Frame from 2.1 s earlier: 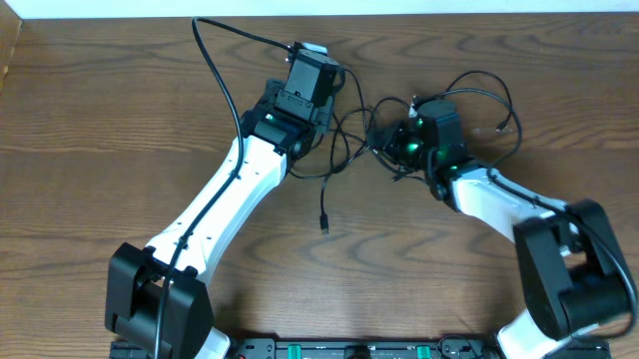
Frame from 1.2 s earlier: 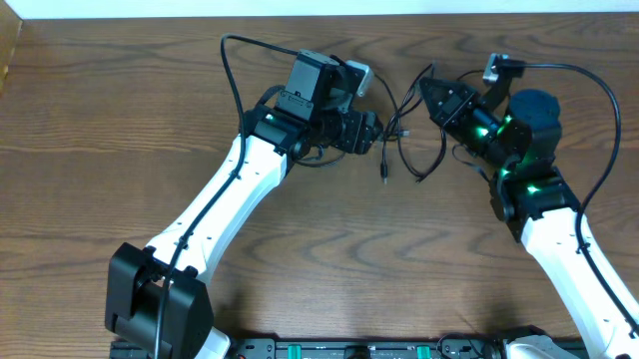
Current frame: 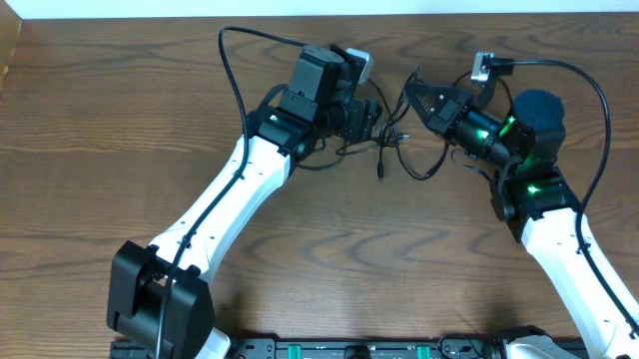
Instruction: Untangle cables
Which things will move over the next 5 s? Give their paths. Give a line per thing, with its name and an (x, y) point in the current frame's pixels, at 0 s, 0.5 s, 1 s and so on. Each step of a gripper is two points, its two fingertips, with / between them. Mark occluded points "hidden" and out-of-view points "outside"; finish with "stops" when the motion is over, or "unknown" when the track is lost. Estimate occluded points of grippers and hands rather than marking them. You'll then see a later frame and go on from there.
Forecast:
long black cable: (387, 138) (389, 142) (392, 148) (395, 149) (397, 148) (396, 148) (386, 144) (371, 139) stops
short black cable: (397, 130) (401, 133) (407, 138) (411, 134) (415, 125) (415, 125) (412, 114) (383, 115) stops
left gripper: (377, 130)/(381, 110) (390, 140)/(395, 121) (402, 152)/(408, 136) (406, 158)/(412, 144) (407, 161)/(412, 152) (393, 160)/(397, 154) (364, 148)/(368, 142) (327, 133)/(330, 127) (323, 131)/(326, 125) (332, 136)/(335, 130) (332, 140)/(335, 134)
right gripper: (405, 89)/(408, 84) (400, 92)/(403, 87) (398, 92)/(401, 87) (400, 83)/(403, 78) (404, 70)/(407, 65) (408, 69)/(411, 64) (441, 70)/(444, 65) (504, 67)/(509, 61) (482, 87)/(486, 81) (432, 100)/(434, 95) (428, 99)/(430, 94)

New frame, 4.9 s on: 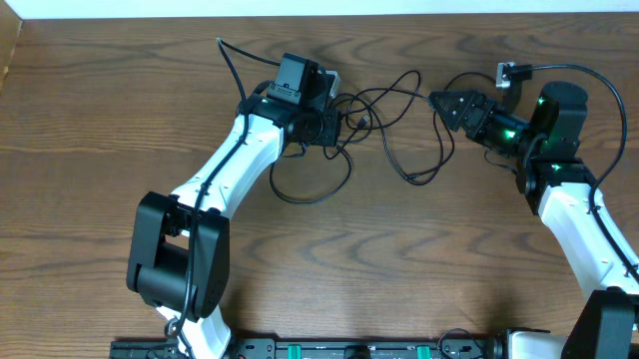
short black cable: (381, 118) (381, 119) (383, 127) (384, 133) (384, 133) (384, 133) (384, 133) (384, 132) (405, 135) (417, 142) (406, 156)
left gripper: (332, 140)/(335, 134) (330, 144)/(333, 138) (339, 151)/(343, 145) (344, 156)/(348, 150) (344, 156)/(348, 150) (345, 156)/(349, 150) (348, 157)/(352, 151) (348, 158)/(352, 152) (331, 146)/(335, 140) (323, 140)/(327, 134) (306, 134)/(309, 128)
right gripper: (429, 99)/(431, 94) (424, 102)/(426, 97) (396, 105)/(399, 99) (381, 108)/(385, 101) (385, 108)/(390, 101) (387, 107)/(392, 101) (389, 105)/(393, 100) (387, 105)/(391, 100) (440, 101)/(443, 96) (468, 108)/(471, 103) (478, 129)/(481, 117)

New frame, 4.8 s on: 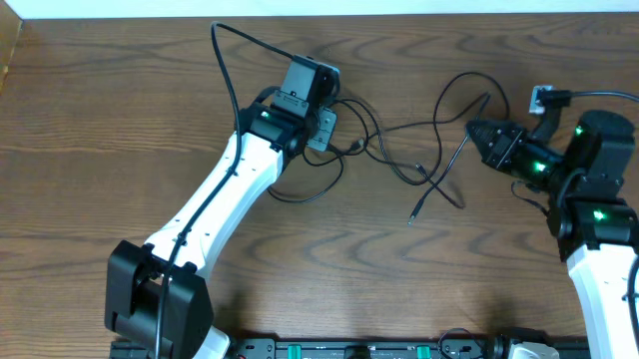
long black cable: (363, 138) (350, 135) (339, 134) (339, 134) (336, 129) (335, 128) (332, 129) (327, 127) (321, 130) (316, 124) (304, 130)
short black cable: (411, 156) (398, 158) (387, 160) (387, 160) (386, 156) (385, 156) (381, 157) (347, 172) (379, 134) (455, 106) (467, 112)
left gripper: (319, 138)/(323, 132) (285, 130)/(288, 124) (260, 124)/(262, 118) (261, 120)/(263, 114) (256, 110)/(258, 104) (256, 108)/(257, 102) (256, 108)/(257, 102) (253, 105)/(254, 99) (240, 106)/(240, 100) (203, 108)/(201, 102) (154, 114)/(151, 108)
right gripper: (466, 129)/(469, 124) (495, 130)/(500, 107) (501, 136)/(502, 98) (407, 189)/(383, 162) (362, 230)/(337, 211) (339, 244)/(314, 226) (335, 241)/(316, 218) (320, 211)/(314, 203) (437, 134)/(439, 128) (585, 102)/(591, 97) (618, 112)/(624, 108)

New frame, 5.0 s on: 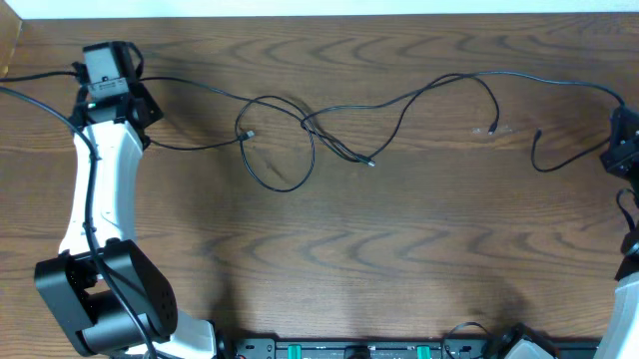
short black cable: (467, 112) (461, 144) (454, 176) (447, 207) (446, 212) (445, 212) (445, 212) (445, 212) (445, 212) (443, 211) (439, 209)
left gripper: (154, 114)/(151, 108) (148, 115)/(145, 109) (143, 116)/(140, 110) (138, 118)/(135, 112) (174, 111)/(171, 105) (187, 110)/(184, 104) stops
right gripper: (618, 112)/(624, 108) outside outside outside (507, 174)/(495, 136) (423, 194)/(403, 166) (360, 216)/(339, 192) (325, 236)/(307, 210) (315, 240)/(300, 214) (309, 233)/(299, 213) (305, 214)/(298, 201)

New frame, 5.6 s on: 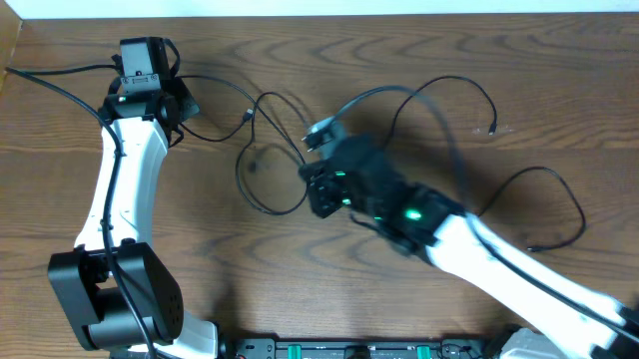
long black cable: (306, 137) (306, 137) (306, 137) (306, 137) (306, 137) (306, 137) (311, 137) (318, 137) (324, 138) stops
short black cable: (435, 205) (498, 196) (567, 221) (600, 247) (612, 254) (624, 262) (627, 266) (627, 269) (627, 273) (627, 277) (627, 279)
left gripper: (191, 110)/(188, 104) (191, 110)/(188, 104) (191, 110)/(188, 104) (191, 110)/(188, 104) (191, 110)/(188, 104) (191, 110)/(188, 104) (228, 113)/(224, 101) (274, 118)/(270, 98) (320, 123)/(316, 94) (293, 115)/(289, 87) (226, 109)/(217, 83)
right gripper: (308, 183)/(304, 176) (408, 158)/(409, 150) (495, 162)/(498, 154) (544, 162)/(547, 155) outside outside outside outside (447, 150)/(430, 123) (418, 156)/(401, 129) (372, 168)/(356, 140)

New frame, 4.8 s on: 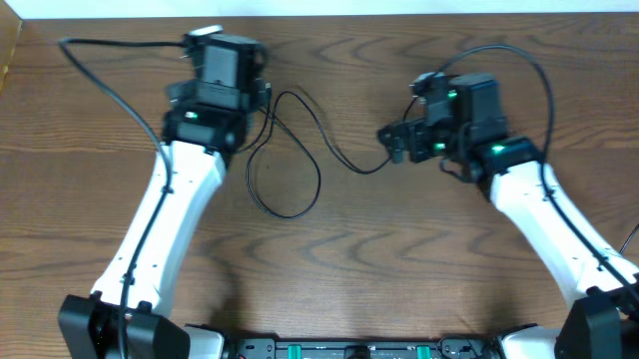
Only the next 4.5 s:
long black cable: (323, 140) (323, 140) (323, 141) (326, 142) (372, 135) (475, 117) (507, 114) (521, 114) stops
left gripper: (266, 108)/(262, 82) (166, 110)/(150, 84) (163, 111)/(145, 85) (166, 112)/(148, 86) (168, 111)/(149, 84) (173, 110)/(152, 79) (175, 109)/(154, 77) (177, 108)/(155, 77) (178, 108)/(156, 77) (182, 110)/(159, 78)
right gripper: (395, 162)/(378, 134) (337, 177)/(321, 149) (311, 201)/(294, 176) (315, 200)/(303, 181) (377, 170)/(374, 160) (495, 150)/(495, 141) (525, 154)/(522, 141) (531, 166)/(525, 146) (454, 156)/(443, 126) (375, 181)/(361, 157)

